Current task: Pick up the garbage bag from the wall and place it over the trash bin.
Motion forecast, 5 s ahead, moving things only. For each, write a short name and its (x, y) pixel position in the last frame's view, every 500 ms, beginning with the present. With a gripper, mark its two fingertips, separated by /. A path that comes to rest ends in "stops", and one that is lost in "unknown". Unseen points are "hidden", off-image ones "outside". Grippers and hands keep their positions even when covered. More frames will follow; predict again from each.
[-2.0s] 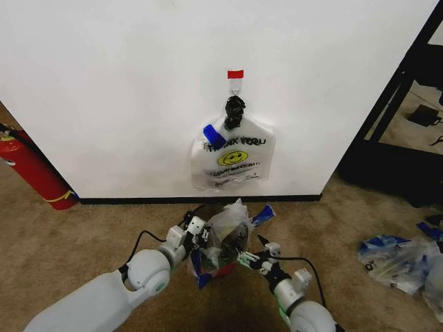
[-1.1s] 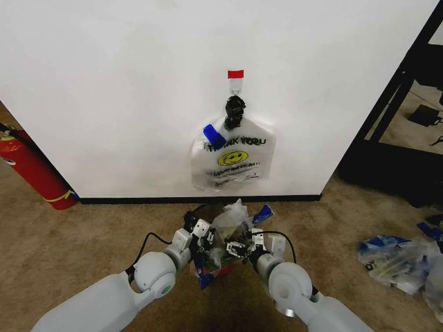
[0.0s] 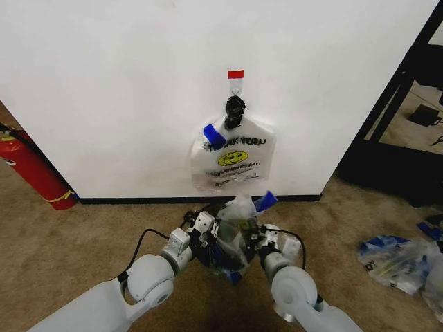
clear plastic bag with blue handles: (235, 235) (241, 223) (241, 219) (245, 218) (243, 221) (239, 224) (236, 228) (231, 231) (229, 234) (229, 236) (227, 238)
red and black trash bin: (225, 237) (239, 228) (244, 228) (246, 225) (244, 226) (241, 228) (237, 230) (232, 232) (229, 235) stops
robot's left gripper: (222, 214)/(222, 214) (201, 201)/(201, 201) (203, 209)/(203, 209) (212, 212)/(219, 228) (191, 197)/(208, 220) (222, 203)/(238, 233) (233, 209)/(242, 235) (244, 211)/(251, 234) (243, 212)/(247, 232) (245, 215)/(247, 225) (245, 210)/(245, 210)
robot's right gripper: (251, 230)/(251, 230) (270, 225)/(270, 225) (272, 222)/(272, 222) (279, 210)/(279, 210) (280, 213)/(280, 213) (274, 217)/(274, 217) (268, 213)/(268, 213) (263, 215)/(262, 215) (261, 217)/(261, 217) (258, 219)/(258, 219) (259, 220)/(259, 220)

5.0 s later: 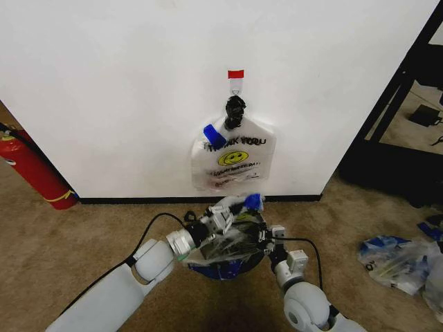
clear plastic bag with blue handles: (227, 239) (221, 232) (220, 225) (223, 225) (228, 228) (232, 226) (234, 216) (234, 212) (235, 209) (237, 207) (238, 205)
red and black trash bin: (228, 239) (226, 235) (225, 229) (226, 229) (230, 232) (234, 230) (235, 221) (236, 217) (237, 214) (237, 211) (237, 209)
robot's left gripper: (244, 207)/(244, 207) (199, 176)/(199, 176) (193, 187)/(194, 187) (179, 177)/(189, 181) (188, 187)/(206, 202) (178, 176)/(201, 186) (183, 233)/(209, 231) (198, 246)/(221, 242) (216, 244)/(225, 243) (224, 248)/(224, 247) (222, 261)/(222, 261)
robot's right gripper: (259, 220)/(259, 220) (253, 218)/(253, 218) (253, 211)/(253, 211) (255, 220)/(255, 220) (259, 221)/(259, 221) (264, 225)/(264, 225) (265, 220)/(265, 220) (267, 218)/(266, 218) (267, 215)/(266, 215) (265, 213)/(265, 213) (267, 208)/(267, 207)

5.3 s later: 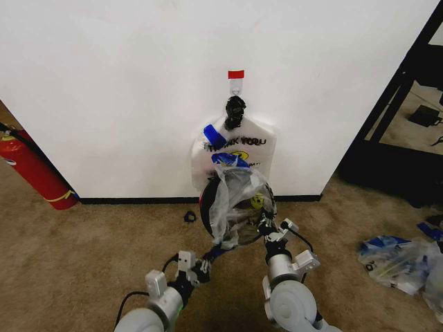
clear plastic bag with blue handles: (239, 203) (240, 206) (238, 213) (237, 219) (239, 218) (241, 221) (234, 228) stops
red and black trash bin: (237, 207) (241, 211) (241, 216) (241, 222) (245, 221) (246, 223) (239, 229) (236, 230) stops
robot's left gripper: (213, 249)/(213, 249) (200, 232)/(200, 232) (196, 235)/(196, 235) (191, 240)/(193, 240) (190, 240)/(204, 249) (193, 229)/(210, 252) (195, 210)/(219, 215) (199, 210)/(213, 212) (207, 211)/(208, 211) stops
robot's right gripper: (264, 208)/(264, 208) (270, 212)/(270, 212) (264, 214)/(264, 214) (268, 216)/(268, 216) (273, 214)/(273, 214) (275, 215)/(275, 215) (264, 218)/(264, 218) stops

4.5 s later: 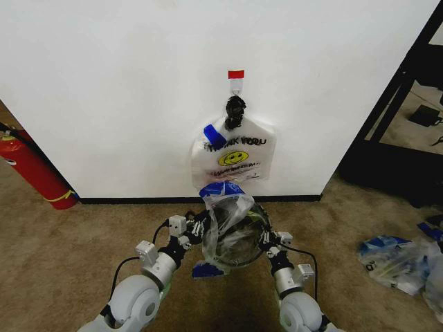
robot's left gripper: (206, 212)/(208, 212) (206, 213)/(207, 213) (206, 212)/(206, 212) (195, 204)/(195, 204) (189, 202)/(189, 202) (186, 187)/(195, 187) (180, 203)/(198, 201) (188, 210)/(209, 207) (194, 209)/(204, 208) (195, 202)/(195, 202) (194, 196)/(196, 196)

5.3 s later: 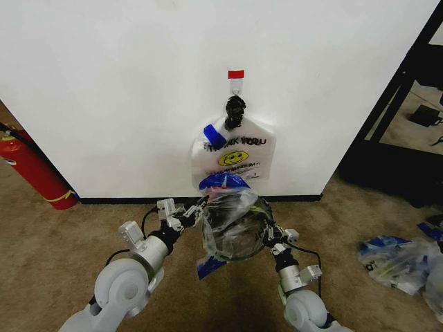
clear plastic bag with blue handles: (232, 221) (231, 221) (233, 219) (233, 220) (230, 216) (224, 217) (222, 216) (220, 218) (218, 221) (206, 222) (197, 224)
red and black trash bin: (237, 221) (237, 221) (239, 219) (239, 219) (238, 214) (231, 217) (227, 219) (225, 221) (224, 223) (213, 227) (206, 230)
robot's left gripper: (198, 199)/(207, 198) (200, 204)/(213, 201) (207, 201)/(208, 201) (208, 198)/(208, 198) (195, 194)/(195, 194) (194, 184)/(194, 184) (193, 177)/(193, 177) (174, 175)/(185, 177) (204, 203)/(219, 204) (213, 218)/(213, 218) (201, 219)/(201, 219)
robot's right gripper: (265, 211)/(265, 211) (266, 210)/(266, 210) (266, 209)/(266, 209) (267, 209)/(267, 209) (268, 207)/(268, 207) (259, 209)/(259, 209) (255, 211)/(255, 211) (258, 213)/(258, 213) (252, 215)/(252, 215) (241, 214)/(241, 214) (237, 215)/(237, 215)

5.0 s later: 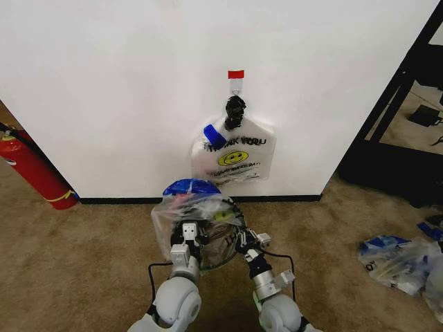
clear plastic bag with blue handles: (197, 224) (194, 228) (192, 232) (191, 232) (190, 231) (188, 231) (190, 229) (191, 227) (192, 226) (195, 222) (199, 214)
red and black trash bin: (206, 230) (203, 232) (200, 235) (199, 235) (198, 234) (196, 234) (197, 232) (199, 232) (201, 231) (203, 227) (206, 220)
robot's left gripper: (201, 219)/(201, 219) (191, 214)/(191, 214) (206, 218)/(207, 218) (200, 211)/(200, 211) (198, 215)/(199, 215) (201, 212)/(201, 212) (208, 218)/(208, 218) (204, 213)/(204, 213) (191, 210)/(191, 210) (211, 218)/(211, 218) (208, 218)/(222, 223)
robot's right gripper: (237, 215)/(237, 215) (236, 216)/(236, 216) (231, 221)/(231, 221) (226, 224)/(226, 224) (230, 221)/(229, 221) (226, 222)/(226, 222) (225, 216)/(225, 216) (233, 215)/(233, 215) (230, 217)/(230, 217) (232, 215)/(232, 215) (245, 208)/(244, 208)

